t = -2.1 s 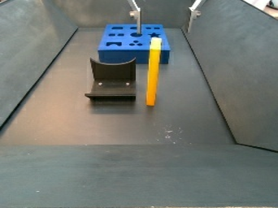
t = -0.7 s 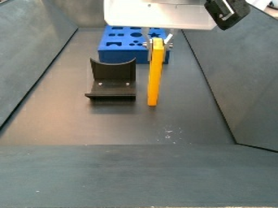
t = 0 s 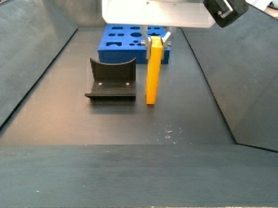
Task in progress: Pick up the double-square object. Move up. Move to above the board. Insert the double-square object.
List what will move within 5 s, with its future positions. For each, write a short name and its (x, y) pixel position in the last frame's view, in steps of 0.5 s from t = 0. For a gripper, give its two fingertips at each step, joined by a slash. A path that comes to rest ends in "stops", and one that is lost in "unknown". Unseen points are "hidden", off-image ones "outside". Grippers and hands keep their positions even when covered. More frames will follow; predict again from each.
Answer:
yellow double-square object: (154, 69) (157, 60) (160, 51) (164, 34) (170, 15) (169, 3) (164, 0) hidden hidden (142, 0) (136, 0)
gripper: (146, 58)/(163, 58) (147, 52)/(164, 53) (148, 35)/(166, 36) (165, 17)/(185, 16) outside outside outside outside outside outside outside

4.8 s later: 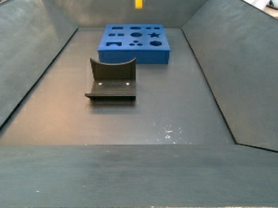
yellow double-square object: (139, 0) (133, 0) (127, 2) (123, 2) (121, 2) (120, 2) (119, 1) (118, 1) (116, 1) (115, 2) (112, 4)

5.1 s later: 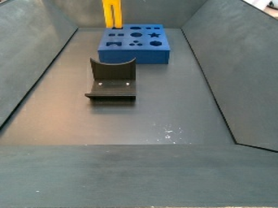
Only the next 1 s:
yellow double-square object: (112, 4) (113, 10) (112, 11)

